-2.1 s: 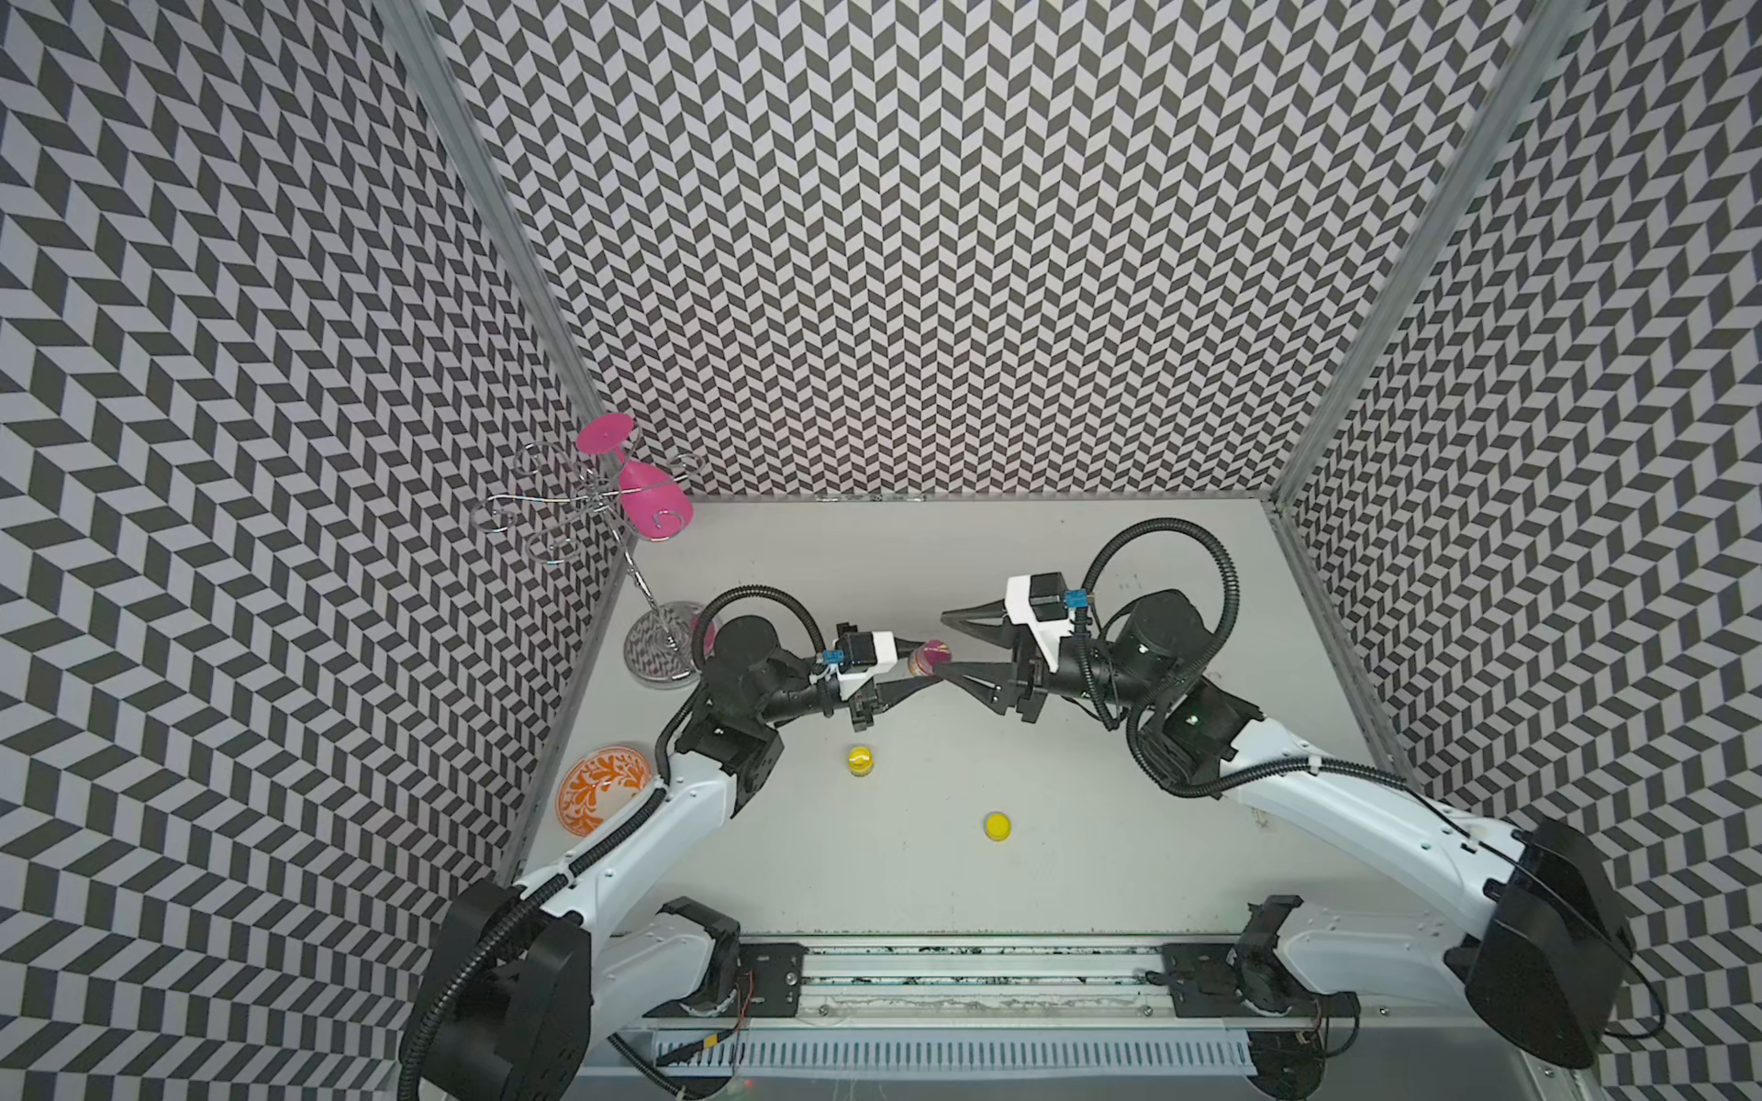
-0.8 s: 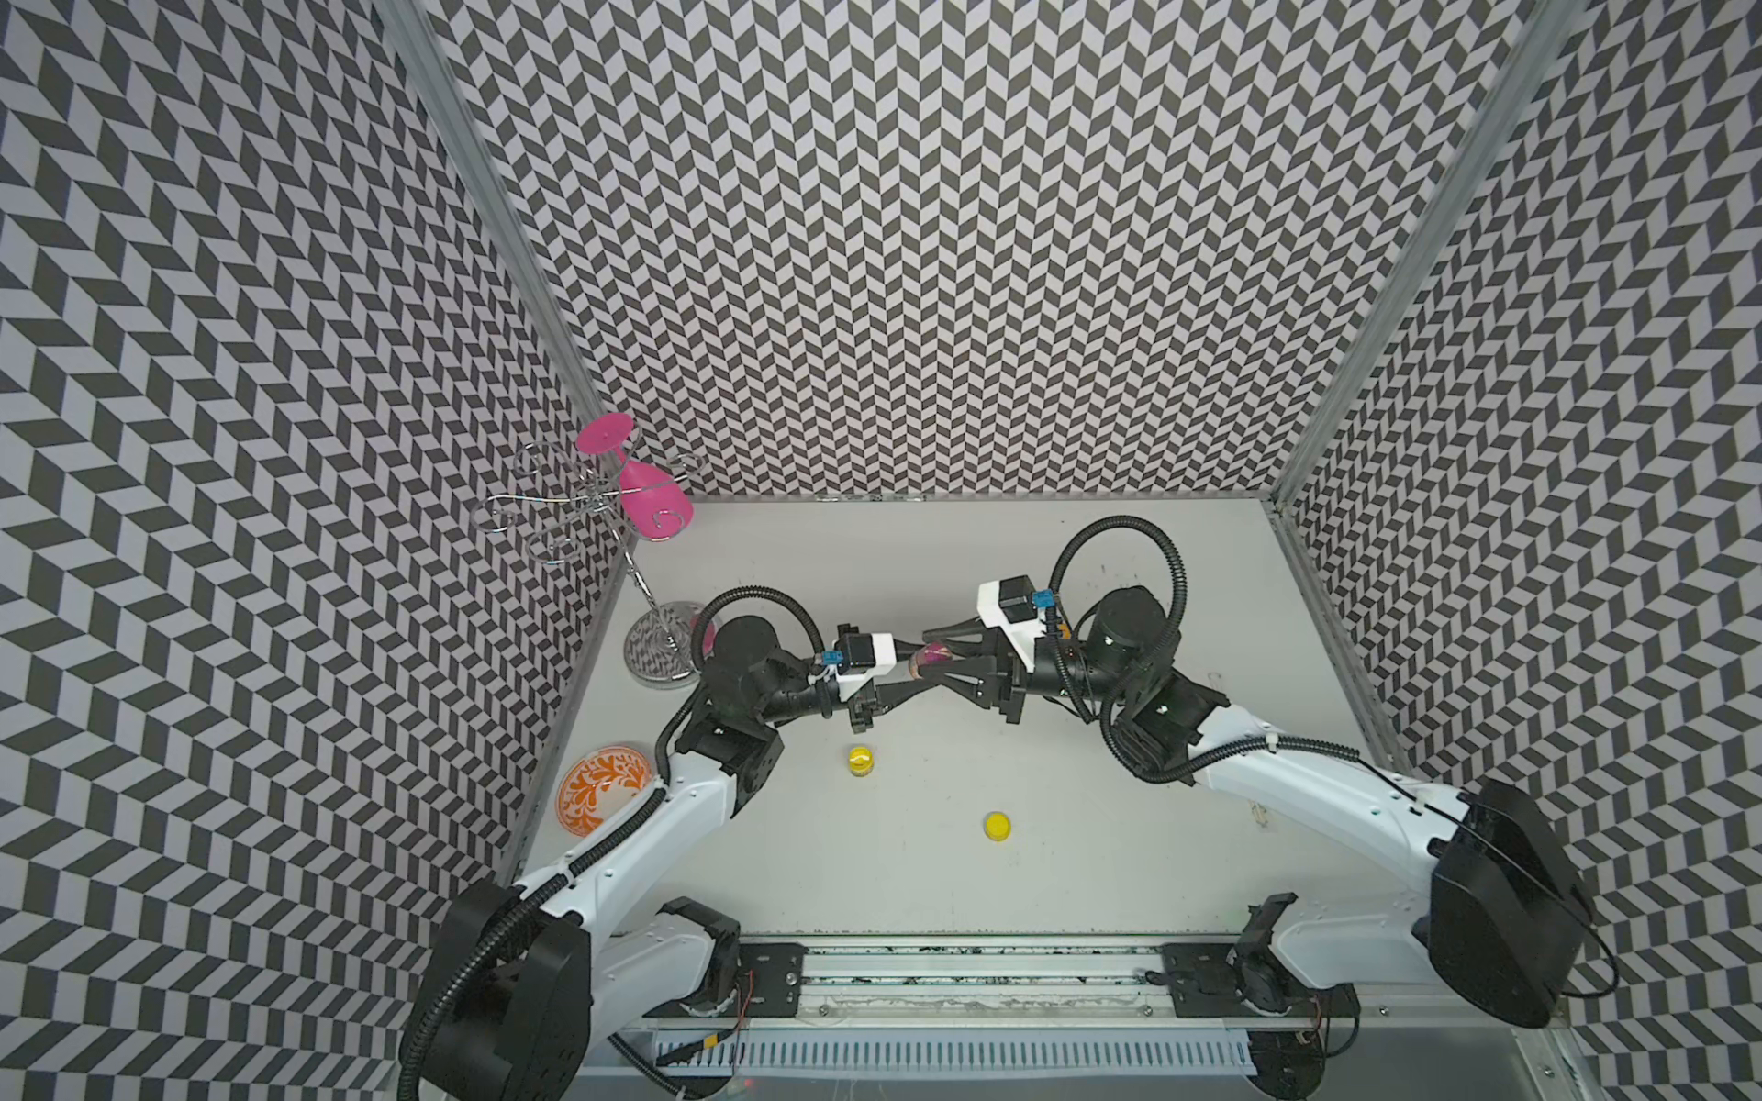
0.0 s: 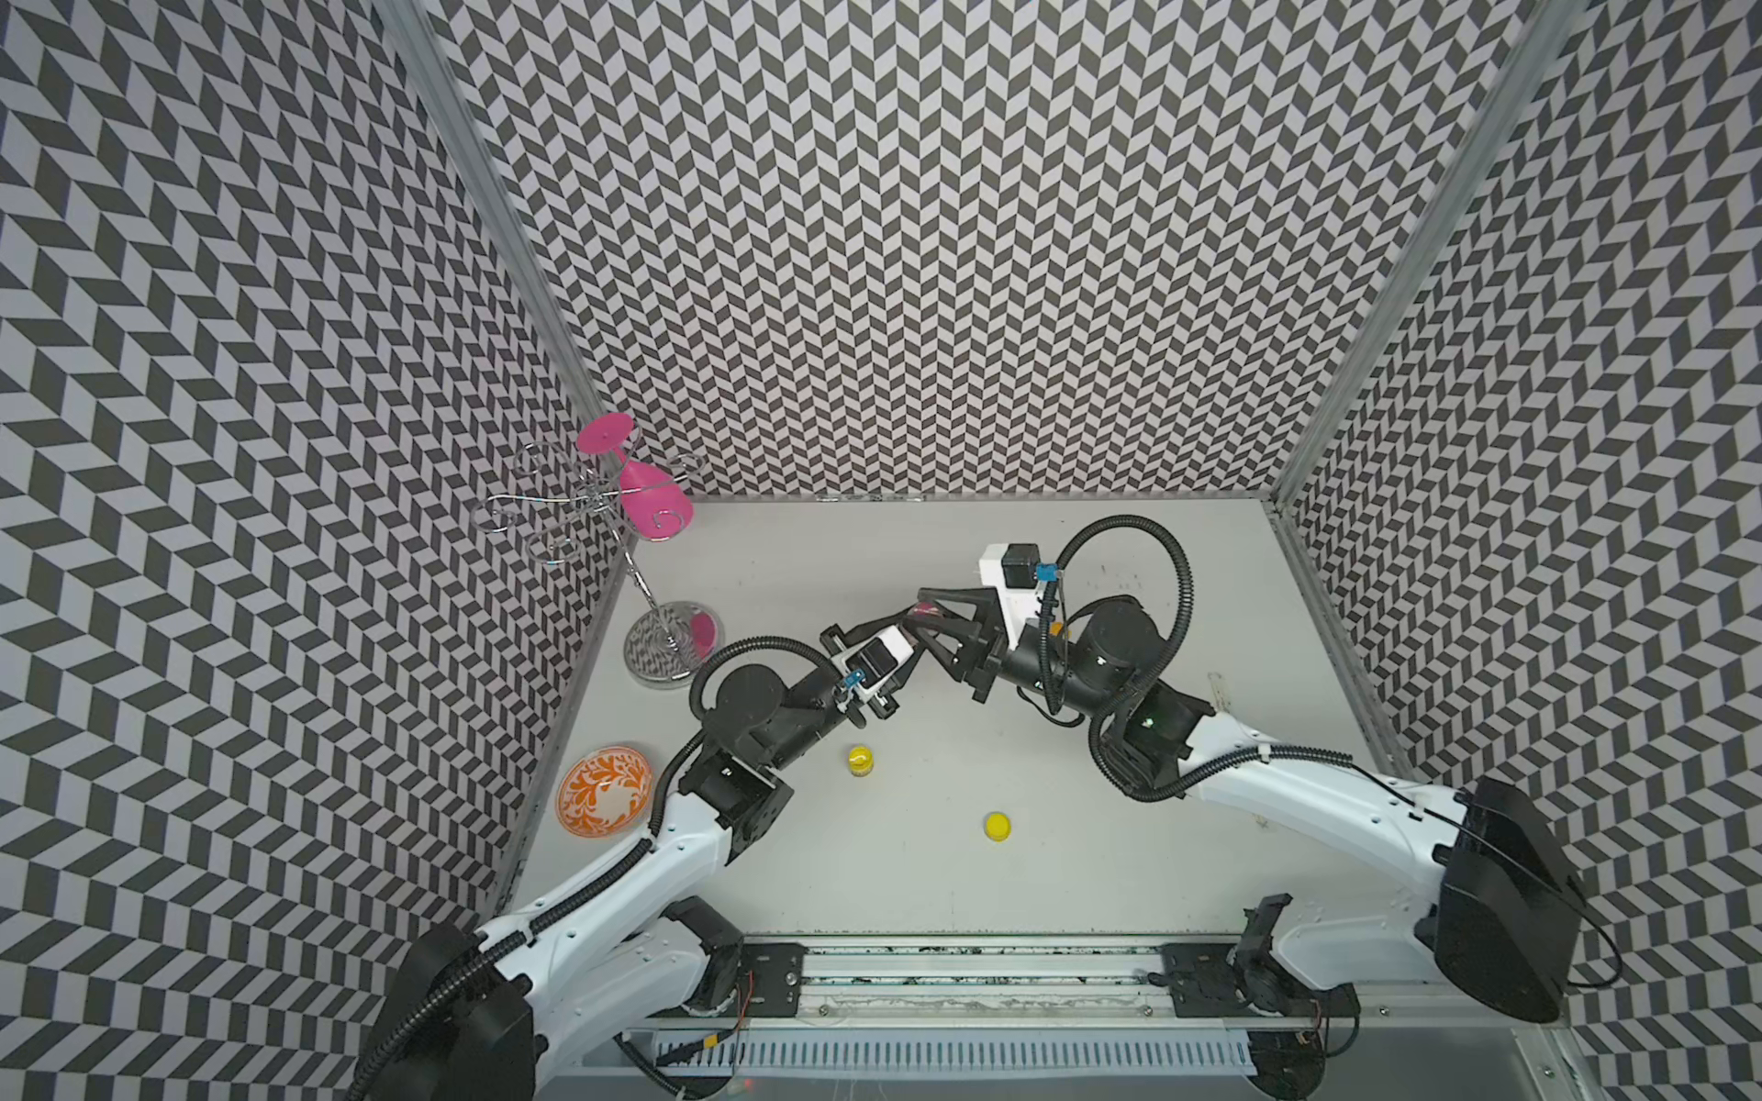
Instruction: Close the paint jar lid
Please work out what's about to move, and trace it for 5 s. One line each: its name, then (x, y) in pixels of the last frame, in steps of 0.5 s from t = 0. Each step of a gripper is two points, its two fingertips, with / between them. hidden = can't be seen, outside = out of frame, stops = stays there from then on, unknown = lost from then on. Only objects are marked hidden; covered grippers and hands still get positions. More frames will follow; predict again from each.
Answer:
pink paint jar: (925, 617) (911, 611) (920, 615) (987, 637) (1096, 611) hidden hidden hidden hidden hidden hidden
left gripper: (914, 608)/(933, 630) (903, 589)/(925, 617) (873, 576)/(936, 632) (919, 607)/(967, 692) (949, 634)/(980, 731) stops
right gripper: (917, 592)/(911, 625) (914, 578)/(903, 611) (929, 587)/(910, 605) (988, 613)/(964, 633) (1099, 594)/(1071, 604) (1120, 623)/(1095, 621) (1113, 604)/(1088, 601) (1116, 636)/(1090, 633) stops

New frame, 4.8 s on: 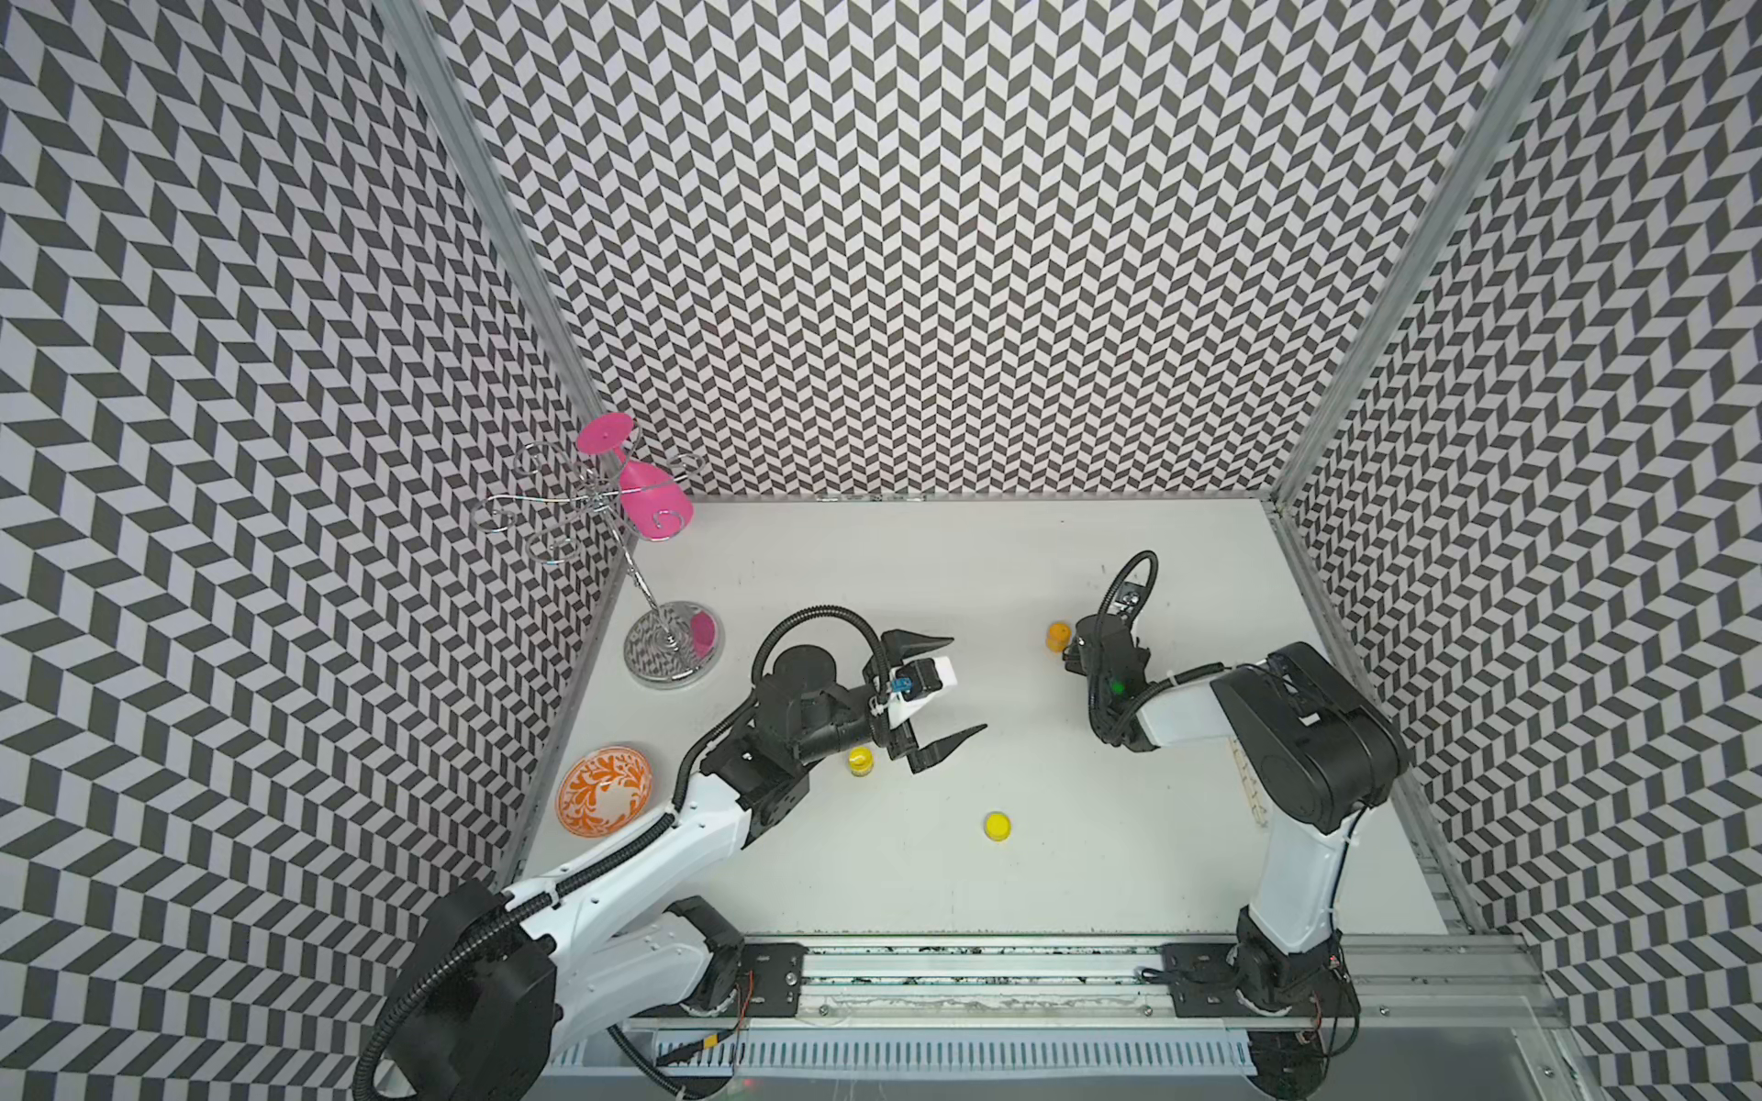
left gripper: (955, 639)/(988, 727) (955, 639)/(988, 727) (955, 639)/(988, 727) (955, 639)/(988, 727) (957, 641)/(989, 729) (960, 643)/(991, 731) (961, 644)/(991, 732) (943, 609)/(986, 688) (886, 573)/(958, 625) (790, 617)/(862, 633) (760, 625)/(829, 644)
right gripper: (1112, 644)/(1082, 639) (1112, 644)/(1082, 637) (1112, 644)/(1082, 636) (1117, 644)/(1077, 636) (1133, 644)/(1074, 630) (1153, 644)/(1072, 622) (1165, 640)/(1071, 614) (1145, 607)/(1055, 587) (1126, 617)/(1052, 611) (1002, 768)/(933, 793) (895, 754)/(848, 787)

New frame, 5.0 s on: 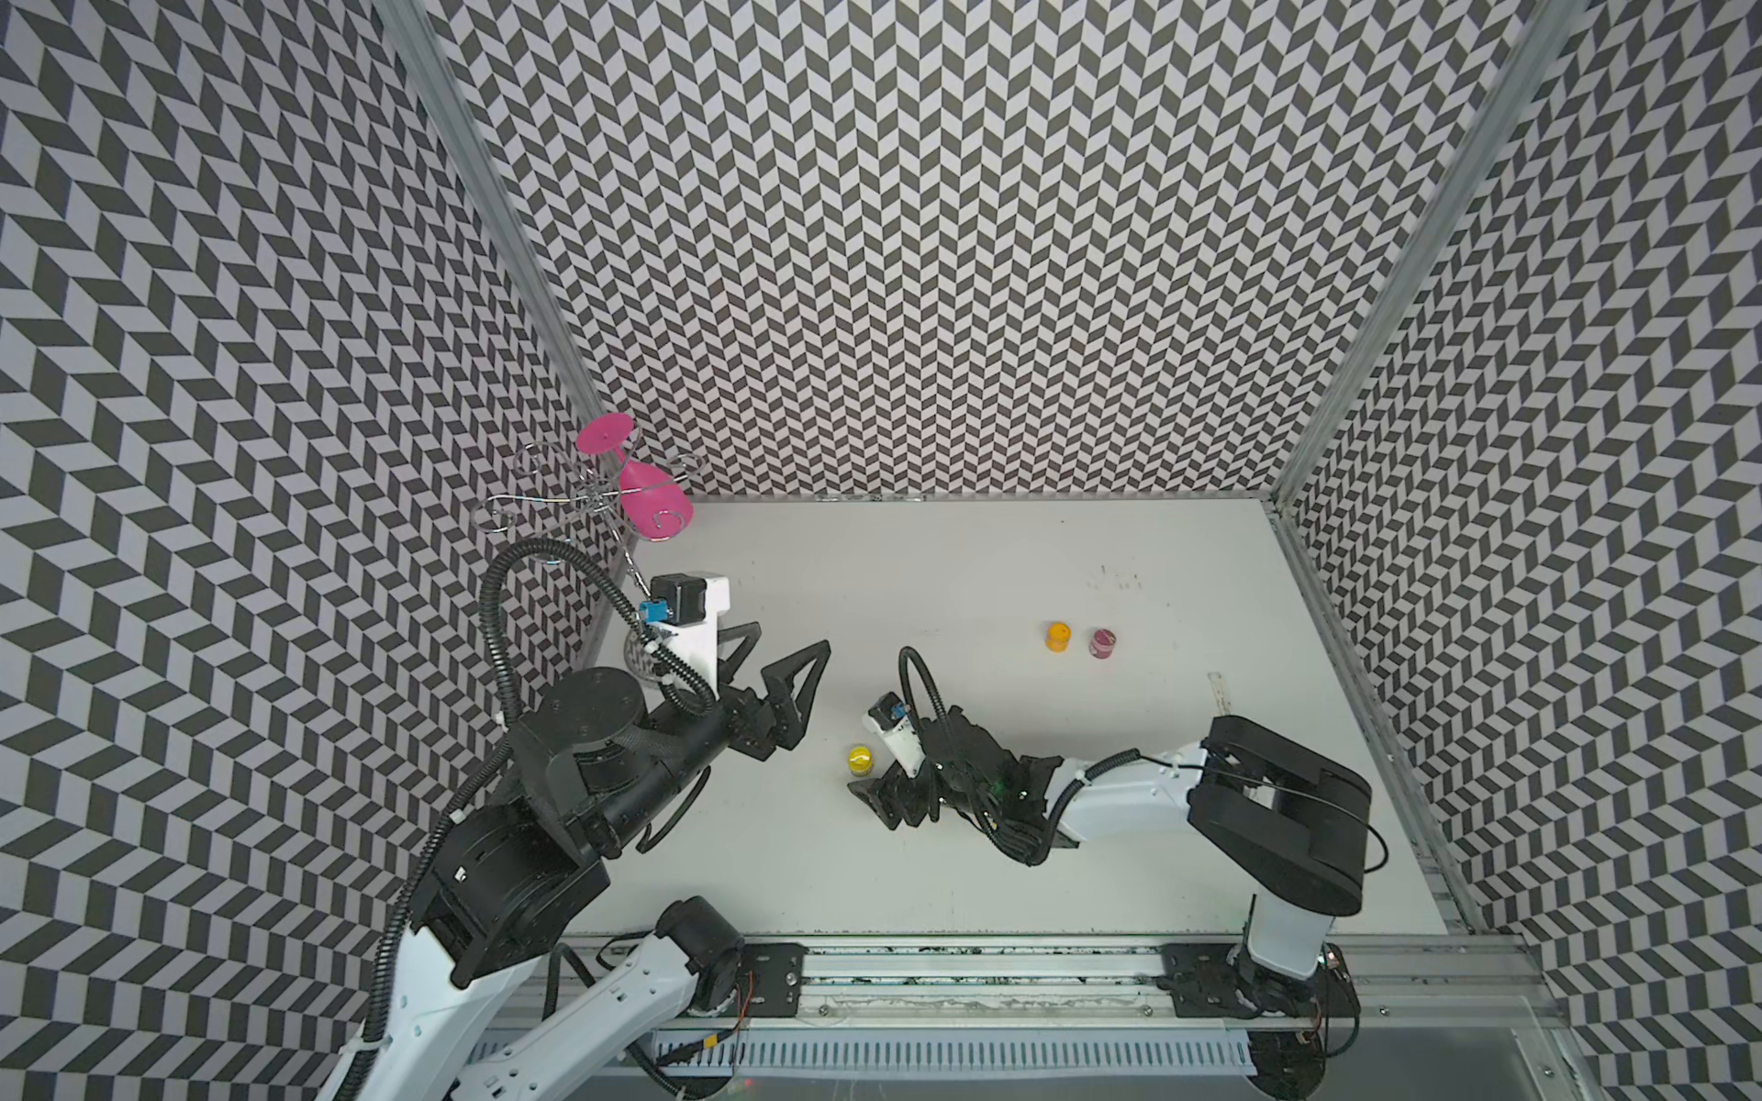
yellow paint jar: (859, 760) (859, 760) (859, 760) (923, 707) (987, 655) (990, 648) (977, 650) (965, 650) stops
left gripper: (760, 625)/(829, 644) (752, 630)/(820, 650) (752, 630)/(823, 652) (832, 623)/(884, 654) (912, 615)/(946, 655) (933, 634)/(962, 675) (940, 643)/(968, 684) (945, 641)/(971, 682) (947, 641)/(967, 675) (949, 638)/(967, 664) (951, 633)/(971, 659)
right gripper: (895, 754)/(848, 787) (881, 749)/(840, 771) (873, 751)/(845, 768) (935, 698)/(910, 714) (998, 644)/(975, 660) (999, 635)/(981, 655) (986, 636)/(969, 658) (973, 636)/(958, 659) stops

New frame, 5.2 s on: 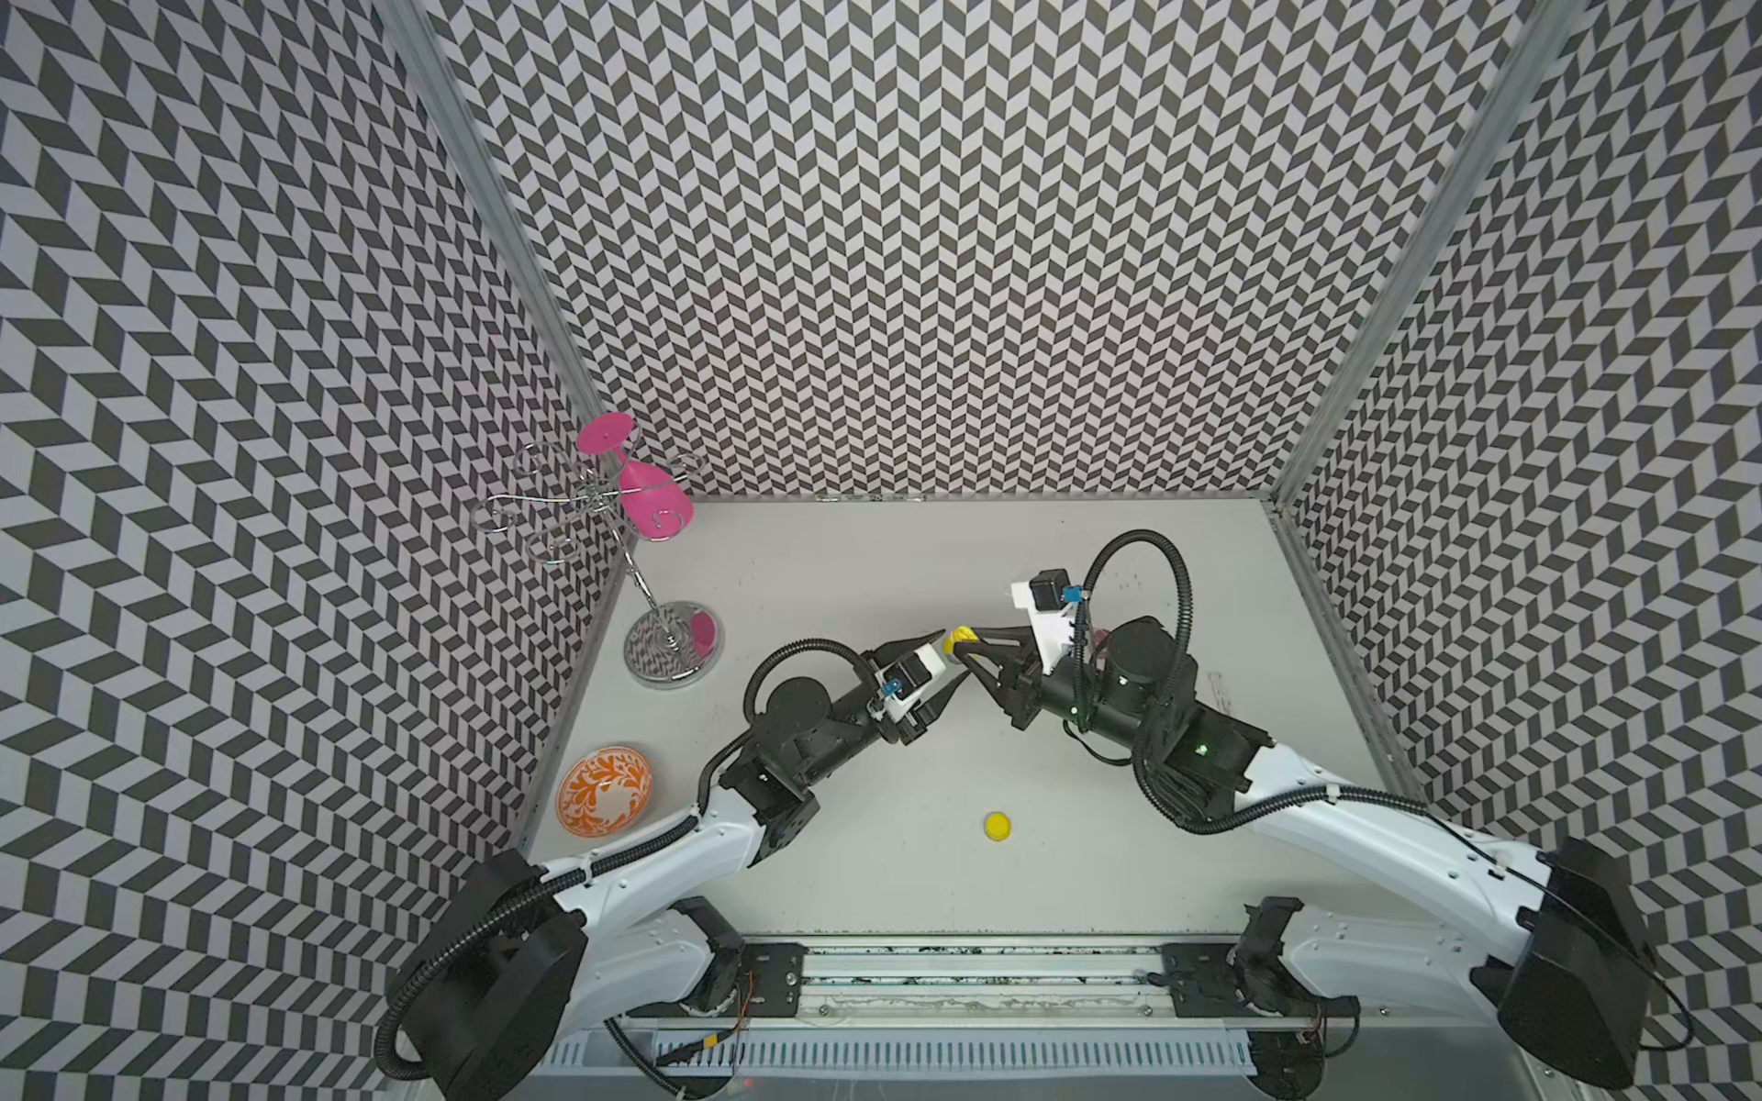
yellow paint jar: (958, 641) (955, 647) (961, 650) (924, 628) (882, 655) (864, 669) (860, 669) (859, 669) (859, 669) (867, 659) (900, 633)
yellow lid: (997, 826) (997, 826) (997, 826) (997, 826) (997, 826) (997, 826) hidden hidden hidden (1008, 785) (1045, 699)
left gripper: (950, 633)/(969, 661) (947, 636)/(966, 663) (955, 639)/(972, 663) (919, 612)/(938, 642) (876, 637)/(899, 667) (858, 650)/(880, 680) (852, 650)/(874, 682) (851, 650)/(873, 683) (851, 650)/(873, 683) (859, 644)/(881, 673) (893, 621)/(913, 649)
right gripper: (969, 628)/(953, 650) (966, 633)/(950, 655) (983, 628)/(950, 661) (1065, 679)/(1023, 699) (1039, 770)/(1004, 791) (1015, 812)/(985, 834) (1011, 814)/(983, 832) (1010, 817)/(983, 831) (1010, 817)/(983, 831) (1020, 775)/(995, 788) (1059, 690)/(1034, 705)

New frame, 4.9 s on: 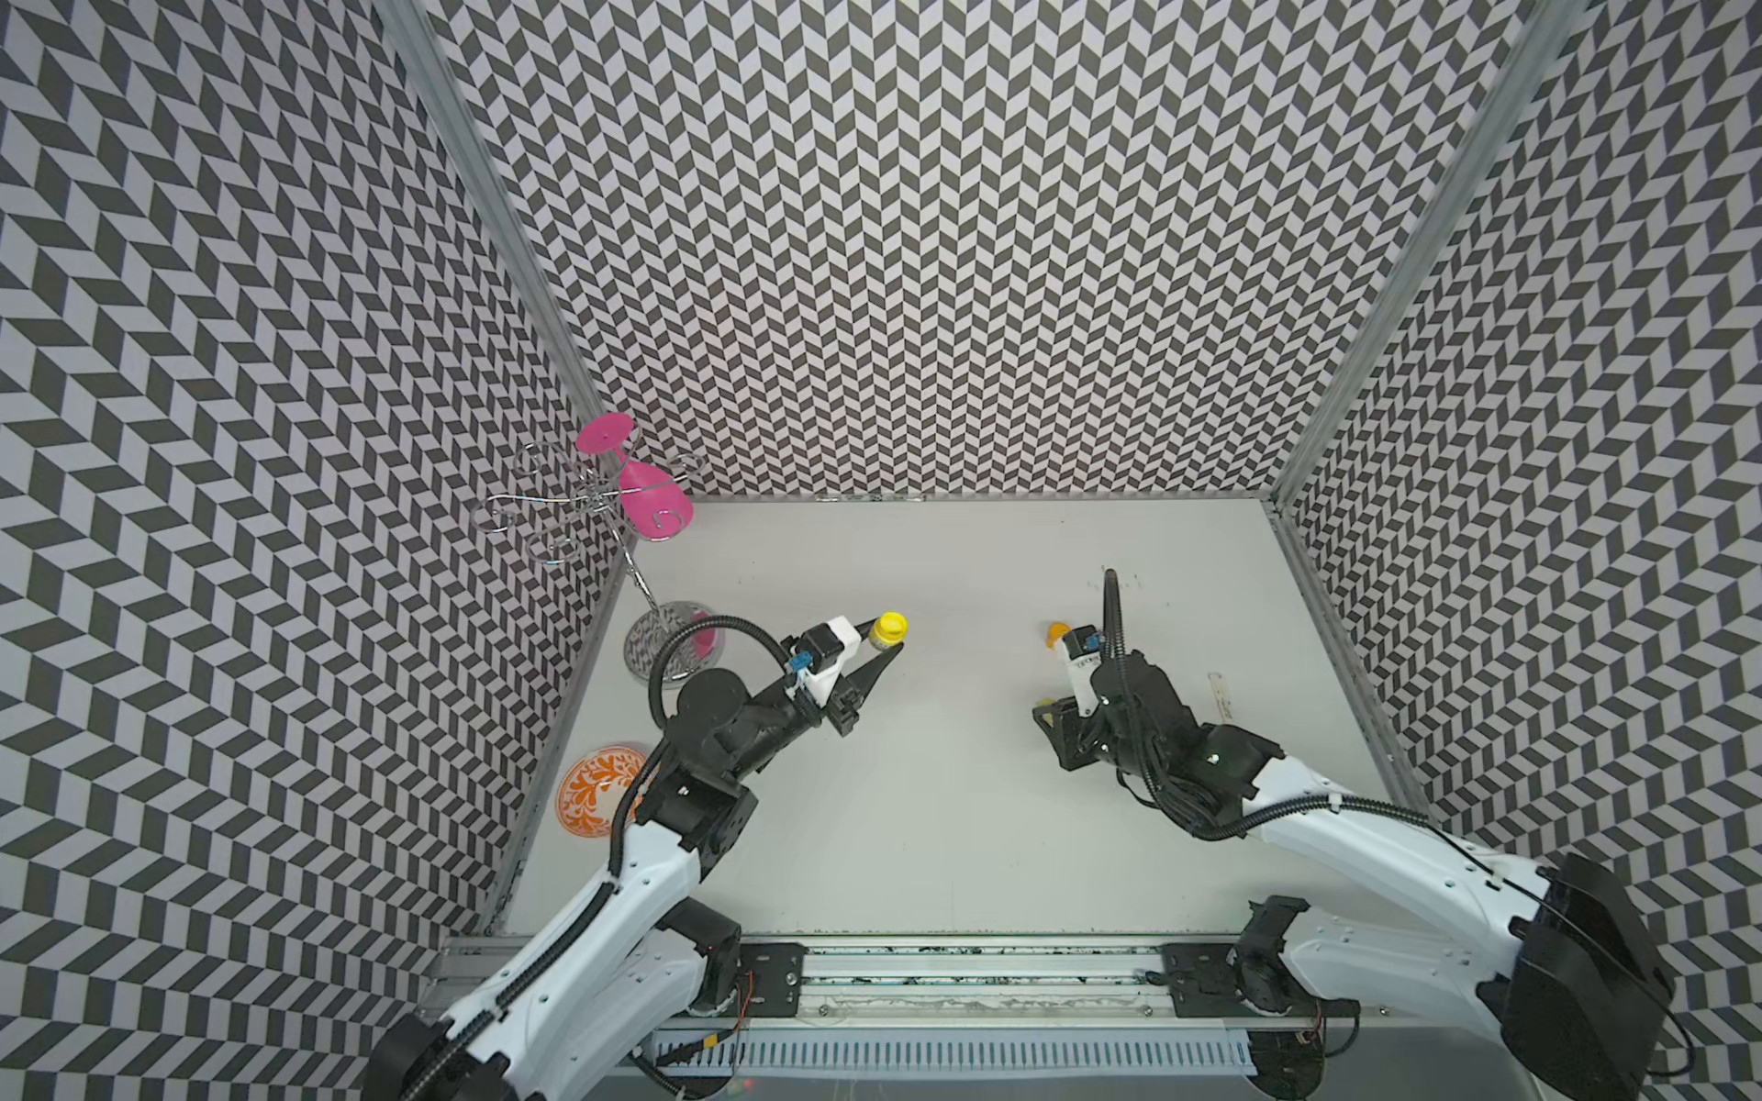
yellow paint jar: (889, 630) (942, 642) (968, 659) (974, 666) (976, 661) (977, 654) (975, 649) (972, 644) (968, 646) (965, 650) (960, 658)
yellow lid: (1043, 710) (1053, 653) (1030, 657) (1018, 654) (1009, 651) (1001, 650) (996, 646) (991, 641) (983, 637) (977, 641) (969, 652)
left gripper: (881, 619)/(903, 647) (941, 626)/(954, 658) (968, 645)/(977, 676) (974, 652)/(982, 682) (975, 647)/(983, 677) (975, 640)/(983, 670) (972, 635)/(982, 665) (969, 630)/(980, 661) (967, 632)/(976, 663) (965, 636)/(973, 668) (960, 646)/(970, 679)
right gripper: (1057, 702)/(1032, 716) (1064, 642)/(1042, 661) (1035, 646)/(1019, 669) (1020, 643)/(1007, 668) (1012, 640)/(998, 666) (1004, 639)/(990, 666) (1000, 635)/(985, 661) (996, 630)/(980, 655) (989, 624)/(972, 651) (982, 627)/(966, 656) (974, 636)/(960, 668)

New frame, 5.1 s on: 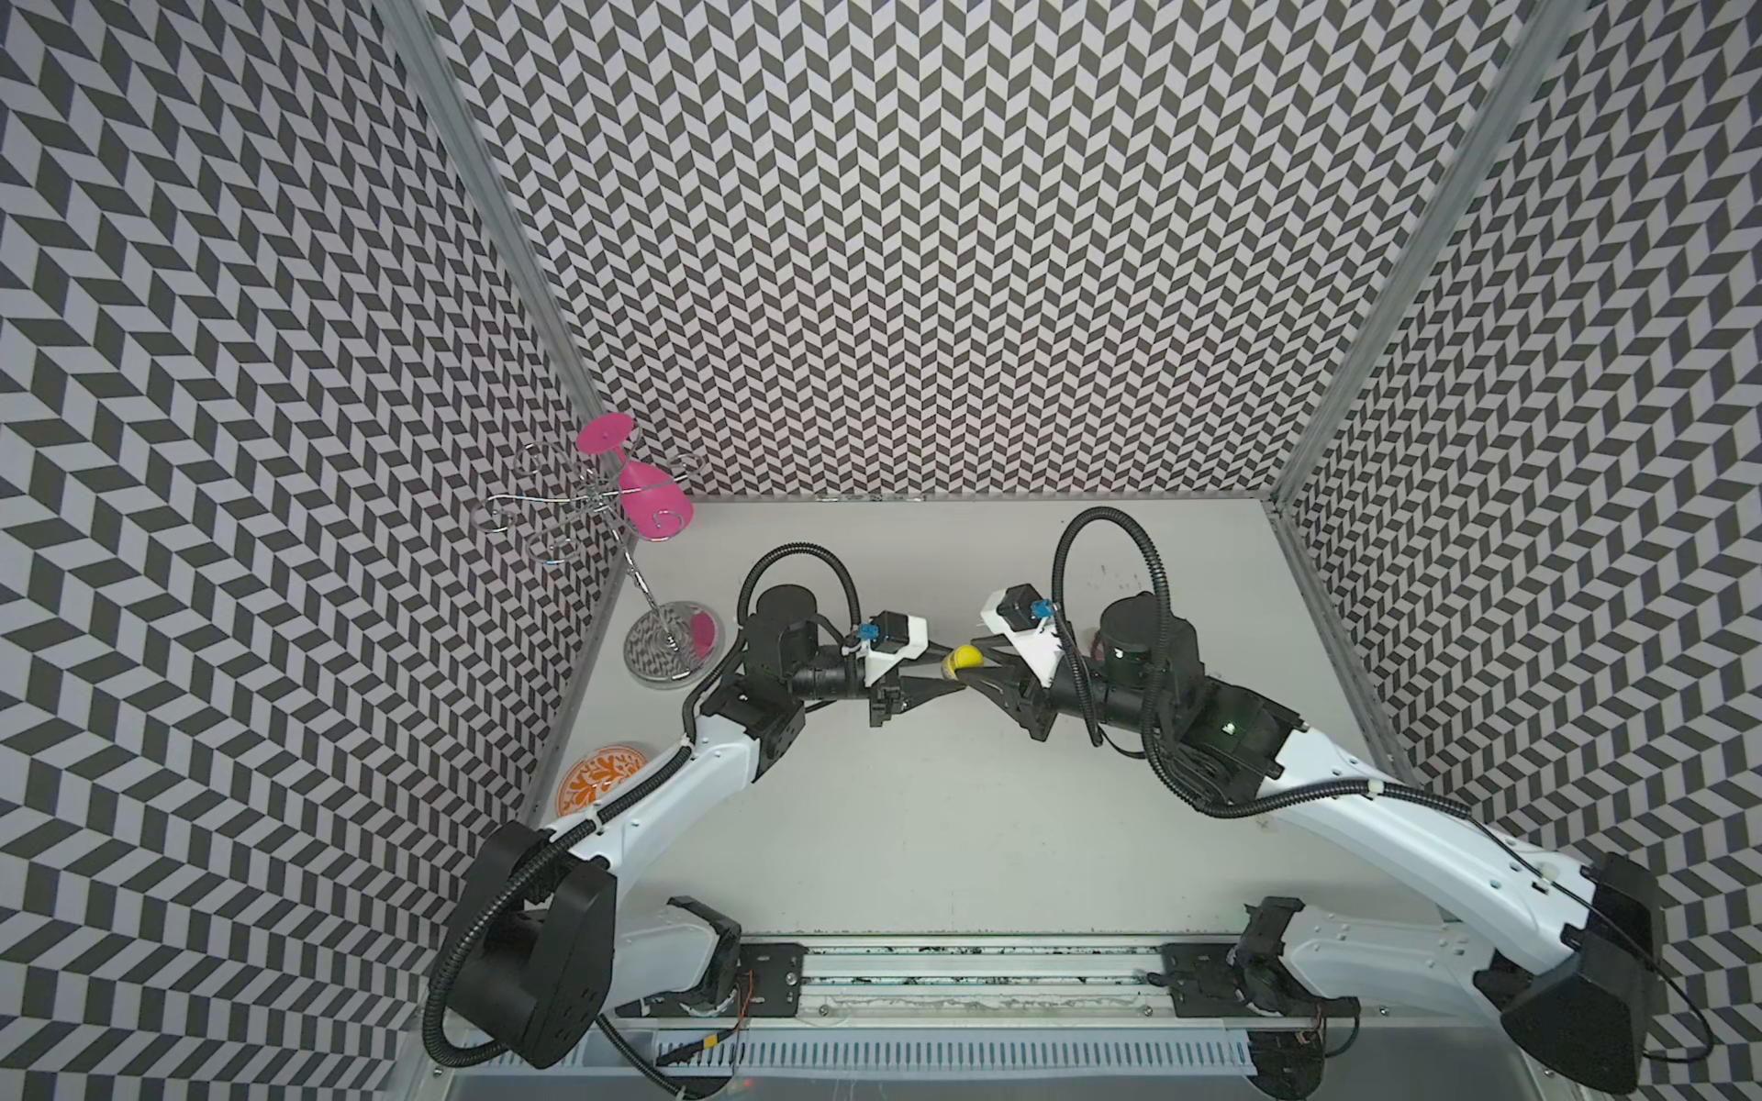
yellow paint jar: (958, 661) (953, 665) (936, 661) (905, 641) (903, 643) hidden hidden (949, 617) (968, 644) (972, 669) (972, 667)
yellow lid: (966, 655) (961, 662) (944, 656) (908, 636) (905, 638) hidden hidden (953, 613) (974, 642) (977, 666) (979, 664)
left gripper: (958, 650)/(969, 683) (953, 657)/(959, 690) (933, 651)/(946, 684) (897, 633)/(913, 659) (894, 635)/(911, 657) (919, 641)/(934, 665) (928, 621)/(946, 644) (940, 607)/(958, 635) (963, 633)/(975, 667) (966, 658)/(977, 694) (966, 658)/(977, 694)
right gripper: (972, 639)/(958, 672) (965, 646)/(951, 679) (949, 642)/(933, 673) (916, 627)/(902, 650) (914, 627)/(900, 649) (931, 637)/(915, 659) (963, 659)/(934, 685) (1035, 644)/(989, 675) (1060, 612)/(1023, 652) (1002, 633)/(986, 688) (984, 635)/(971, 680)

